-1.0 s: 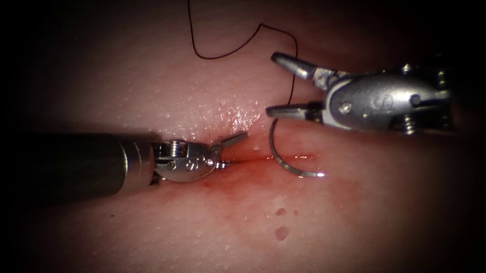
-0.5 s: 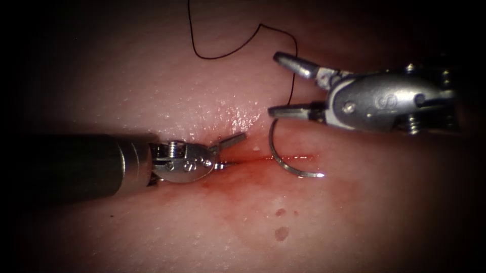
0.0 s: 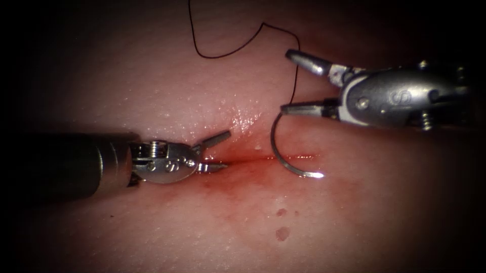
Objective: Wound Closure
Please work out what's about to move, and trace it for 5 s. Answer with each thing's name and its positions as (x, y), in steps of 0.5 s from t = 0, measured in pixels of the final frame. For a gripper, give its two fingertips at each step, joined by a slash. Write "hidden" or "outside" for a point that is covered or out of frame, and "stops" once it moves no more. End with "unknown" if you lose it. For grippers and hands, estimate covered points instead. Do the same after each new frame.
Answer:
curved metal suture needle: (288, 149) (289, 146) (289, 146) (289, 146) (289, 146) (290, 148) (285, 145) (272, 138) (246, 128) (225, 124) (220, 124)
black suture thread: (248, 44) (248, 43) (248, 43) (249, 43) (249, 43) (250, 43) (236, 41) (216, 38) (192, 31) (176, 28) (175, 27)
left gripper: (229, 133)/(227, 166) (226, 121)/(226, 161) (251, 121)/(238, 164) (279, 132)/(262, 169) (292, 140)/(275, 173) (300, 149)/(284, 179) (299, 157)/(288, 177) (287, 155)/(279, 168) (262, 147)/(255, 160) (241, 146)/(235, 159) (236, 149)/(231, 162)
right gripper: (286, 53)/(281, 109) (296, 51)/(291, 108) (299, 51)/(294, 107) (308, 49)/(303, 105) (315, 47)/(310, 104) (317, 48)/(312, 103) (318, 48)/(313, 104) (320, 47)/(315, 103) (322, 46)/(313, 101) (314, 40)/(302, 92) (305, 45)/(292, 90)

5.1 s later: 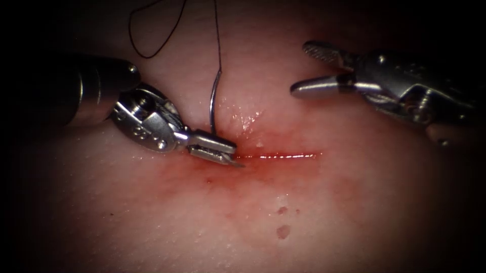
curved metal suture needle: (220, 124) (225, 126) (231, 134) (236, 138) (242, 139) (244, 139) (246, 138) (249, 136) (253, 133) stops
black suture thread: (175, 27) (179, 25) (188, 26) (195, 27) (200, 26) (202, 26) (204, 26) (207, 25) (212, 24) (218, 23) (219, 23)
left gripper: (235, 149)/(231, 162) (242, 152)/(238, 166) (247, 163)/(243, 177) (253, 167)/(249, 180) (259, 170)/(255, 182) (262, 170)/(257, 182) (264, 169)/(260, 182) (268, 167)/(264, 180) (271, 155)/(265, 178) (263, 129)/(252, 185) (264, 136)/(253, 184)
right gripper: (304, 47)/(291, 90) (288, 65)/(283, 104) (264, 79)/(266, 115) (242, 90)/(246, 125) (226, 96)/(232, 128) (221, 99)/(227, 131) (220, 104)/(224, 128) (222, 112)/(225, 122) (227, 108)/(230, 117) (229, 107)/(231, 116) (230, 105)/(232, 114)

